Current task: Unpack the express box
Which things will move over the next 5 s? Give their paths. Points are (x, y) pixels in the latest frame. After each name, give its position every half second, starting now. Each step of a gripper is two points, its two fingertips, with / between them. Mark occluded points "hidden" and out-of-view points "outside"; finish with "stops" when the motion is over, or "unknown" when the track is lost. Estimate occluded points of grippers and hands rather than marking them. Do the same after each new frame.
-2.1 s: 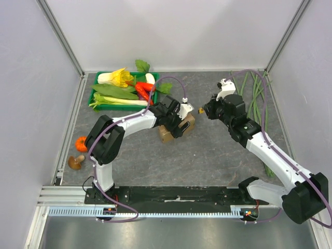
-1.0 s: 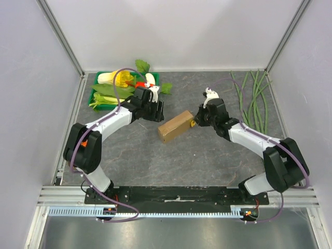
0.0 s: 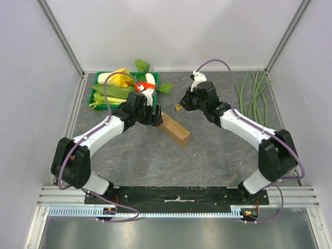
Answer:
yellow utility knife: (182, 105) (182, 126) (186, 137) (194, 135) (200, 128) (206, 124) (207, 120) (205, 117) stops
robot's left gripper: (149, 119)/(163, 122) (151, 92)/(165, 95) (169, 107)/(178, 110) (174, 118)/(182, 123) (178, 121)/(185, 129) (176, 123)/(182, 132) (177, 126)/(180, 134) stops
robot's right gripper: (180, 102)/(181, 102) (180, 120)/(180, 119) (182, 134)/(183, 133) (191, 131)/(192, 131) (195, 124)/(196, 124) (204, 121)/(205, 121) (207, 115)/(208, 115) (203, 114)/(204, 114) stops

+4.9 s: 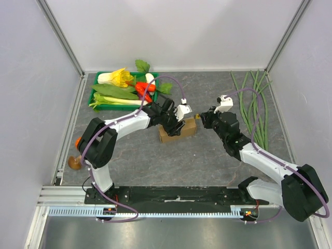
yellow utility knife: (202, 116) (204, 117) (206, 120) (208, 122) (209, 124) (210, 116) (207, 115) (206, 117) stops
robot's right gripper: (201, 114)/(201, 114) (201, 116)/(202, 116) (204, 118)/(204, 118) (205, 120)/(206, 120) (206, 124)/(207, 124) (209, 113)/(210, 113) (205, 112)/(206, 112) (205, 115)/(206, 115) (204, 115)/(205, 115) (203, 116)/(204, 116) (205, 118)/(205, 118)

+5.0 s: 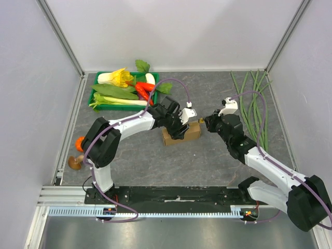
brown cardboard box: (182, 133) (182, 133) (182, 133) (182, 133) (182, 133) (183, 133) (183, 133) (184, 132) (182, 132) (179, 133) (171, 135)
yellow utility knife: (206, 120) (209, 115) (212, 110) (207, 101) (199, 102) (195, 107) (196, 109) (197, 112) (197, 112) (197, 112) hidden
robot's left gripper: (179, 131)/(183, 138) (180, 131)/(184, 138) (178, 127)/(183, 139) (182, 104)/(190, 118) (170, 103)/(183, 114) (164, 114)/(177, 122) (175, 143)/(179, 147) (171, 143)/(176, 145) (171, 127)/(176, 127) (169, 134)/(173, 132) (152, 134)/(157, 130)
robot's right gripper: (204, 118)/(205, 118) (207, 122)/(208, 122) (211, 114)/(212, 114) (208, 95)/(209, 95) (193, 99)/(194, 100) (200, 105)/(210, 112) (199, 97)/(208, 100) (186, 115)/(192, 115) (190, 129)/(196, 129) (181, 130)/(188, 130) (172, 127)/(185, 126)

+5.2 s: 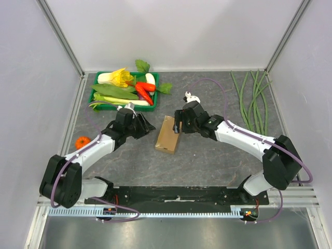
robot's left gripper: (149, 132)/(155, 128) (154, 135)/(161, 133) (163, 135)/(165, 134) (160, 137)/(162, 135) (158, 135)/(160, 134) (156, 135)/(158, 134) (154, 135)/(156, 134) (151, 135)/(152, 134) (145, 140)/(150, 138) (148, 135)/(155, 132) (154, 131)/(158, 128)
robot's right gripper: (174, 128)/(188, 127) (176, 133)/(189, 131) (175, 133)/(186, 132) (176, 130)/(183, 129) stops

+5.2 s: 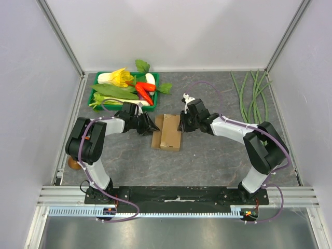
brown cardboard box: (168, 133) (170, 133) (169, 133) (169, 132) (168, 133) (168, 132) (166, 134) (163, 135) (161, 135) stops
lime green tube: hidden hidden hidden hidden hidden (171, 137) (170, 141) (170, 141) (170, 140) (170, 137) (170, 129)
robot's left gripper: (156, 133)/(159, 130) (159, 134)/(159, 134) (158, 128)/(158, 128) (157, 128)/(157, 128) (157, 128)/(157, 128) (155, 124)/(155, 124) (150, 129)/(152, 128) (140, 134)/(144, 132) (138, 136)/(142, 134) stops
robot's right gripper: (179, 129)/(182, 129) (180, 129)/(184, 128) (181, 111)/(194, 110) (173, 124)/(186, 121) (173, 129)/(186, 126) (182, 123)/(195, 121) (170, 132)/(179, 130) (165, 139)/(174, 136) (168, 143)/(175, 141) (169, 141)/(173, 139) (166, 127)/(171, 126)

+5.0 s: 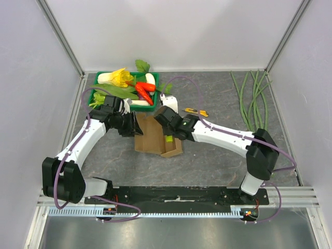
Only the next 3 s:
brown cardboard box: (159, 135) (162, 135) (171, 134) stops
lime green tube: (169, 129) (188, 127) (197, 137) stops
robot's left gripper: (137, 135)/(142, 134) (142, 132)/(146, 131) (141, 127)/(149, 125) (136, 124)/(148, 121) (129, 126)/(141, 124) (102, 135)/(118, 134) (94, 142)/(111, 142)
robot's right gripper: (165, 128)/(170, 127) (185, 126)/(191, 126) (195, 137)/(201, 136) (193, 138)/(205, 138) (199, 122)/(218, 124) (256, 114)/(276, 120) (263, 123)/(283, 128)

